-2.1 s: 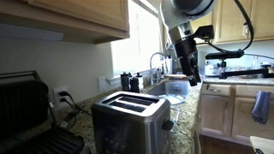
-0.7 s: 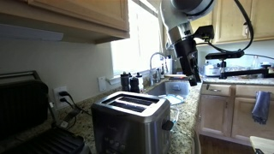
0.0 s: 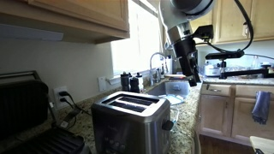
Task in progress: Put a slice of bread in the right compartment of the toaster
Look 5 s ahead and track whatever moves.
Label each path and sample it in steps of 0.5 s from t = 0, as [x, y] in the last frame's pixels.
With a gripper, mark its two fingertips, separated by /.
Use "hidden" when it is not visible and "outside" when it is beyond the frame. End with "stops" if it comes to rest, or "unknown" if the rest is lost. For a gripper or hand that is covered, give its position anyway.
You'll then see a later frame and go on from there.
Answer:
gripper: [197, 82]/[194, 86] [197, 82]/[194, 86] [194, 82]/[189, 86] [188, 85]/[182, 90] [184, 89]/[178, 94] [179, 91]/[172, 96] [176, 93]/[170, 98] [176, 93]/[170, 98] [175, 93]/[171, 98] [175, 95]/[172, 100] [176, 99]/[174, 106]

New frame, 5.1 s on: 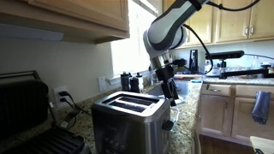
gripper: [177, 99]/[174, 106] [177, 99]/[174, 106] [177, 100]/[174, 106] [176, 100]/[174, 107] [176, 101]/[173, 108] [171, 105]/[168, 111] [171, 106]/[168, 112] [171, 106]/[168, 113] [170, 106]/[168, 113] [168, 106]/[166, 111] [168, 109]/[166, 114]

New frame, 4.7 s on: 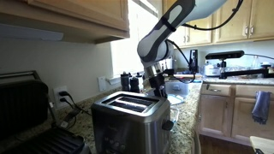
gripper: [168, 106]/[166, 111] [168, 110]/[167, 115] [168, 111]/[166, 115] [167, 111]/[166, 116] [167, 112]/[166, 116] [168, 113]/[166, 118] [168, 114]/[167, 118] [169, 114]/[167, 118] [169, 116]/[168, 120] [169, 117]/[168, 120] [169, 118]/[168, 119]

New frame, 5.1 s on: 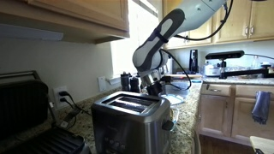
slice of bread: [164, 115] [162, 113] hidden hidden hidden hidden hidden [166, 104] [166, 101] [165, 96] [164, 93]
gripper: [169, 118]/[168, 119] [166, 117]/[166, 118] [162, 112]/[162, 113] [162, 109]/[162, 109] [163, 108]/[163, 108] [163, 107]/[163, 107] [164, 106]/[164, 107] [170, 105]/[170, 106] [173, 103]/[172, 103] [172, 97]/[172, 98] [171, 94]/[171, 95]

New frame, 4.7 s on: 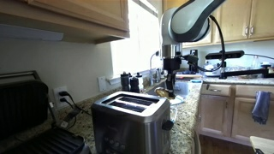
slice of bread: [164, 94] [164, 92] [163, 90] [163, 88] [163, 85] [162, 84] [161, 83] [161, 81] stops
gripper: [171, 95]/[171, 96] [171, 94]/[171, 94] [170, 91]/[170, 92] [170, 88]/[170, 89] [171, 86]/[171, 87] [170, 85]/[170, 86] [169, 84]/[169, 85] [169, 81]/[168, 82] stops

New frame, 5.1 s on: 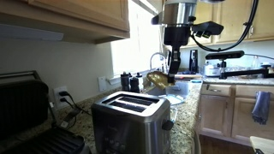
slice of bread: [159, 80] [157, 82] [154, 84] [154, 85] [151, 85] [149, 86] [146, 86] [143, 88] [139, 89] [137, 90] [136, 90]
gripper: [170, 81]/[170, 82] [168, 83]/[169, 84] [166, 85]/[167, 87] [166, 87]/[166, 88] [164, 84]/[165, 85] [162, 86]/[162, 87] [157, 88]/[157, 89] [153, 89]/[153, 91] [150, 91]/[149, 93] [147, 92]/[147, 93] [146, 92]/[146, 93]

